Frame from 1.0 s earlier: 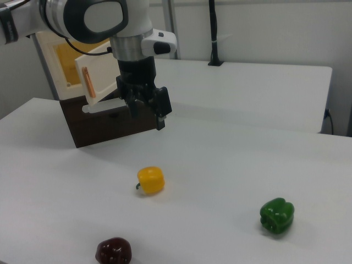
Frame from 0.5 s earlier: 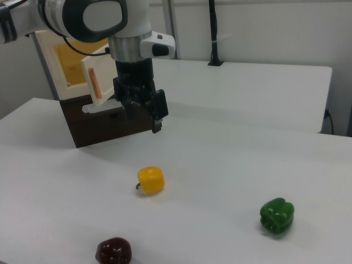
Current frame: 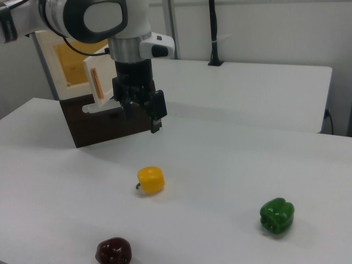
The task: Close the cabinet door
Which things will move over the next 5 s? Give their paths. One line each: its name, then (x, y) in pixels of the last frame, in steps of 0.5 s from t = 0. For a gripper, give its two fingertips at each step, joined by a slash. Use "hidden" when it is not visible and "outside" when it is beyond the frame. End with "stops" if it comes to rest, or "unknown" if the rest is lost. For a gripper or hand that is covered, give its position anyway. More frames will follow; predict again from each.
cream cabinet door with orange handle: (114, 67) (116, 67) (117, 67) (116, 67) (111, 66) (106, 65) (102, 63) (101, 62) (100, 60) stops
gripper: (155, 132)/(131, 120) (152, 131)/(130, 120) (138, 126)/(135, 126) (130, 104)/(130, 104) (124, 77)/(123, 77) (112, 68)/(112, 68) (94, 70)/(94, 70) (79, 67)/(79, 68) (72, 64)/(72, 64) (73, 60)/(73, 60) (74, 73)/(74, 73)

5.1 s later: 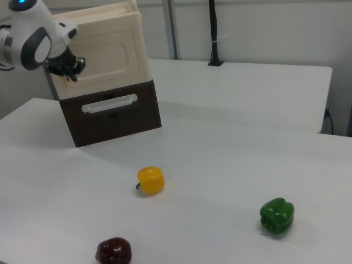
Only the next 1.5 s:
gripper: (76, 78)/(75, 79) (87, 104)/(87, 104) (129, 115)/(117, 111) (142, 119)/(117, 112)

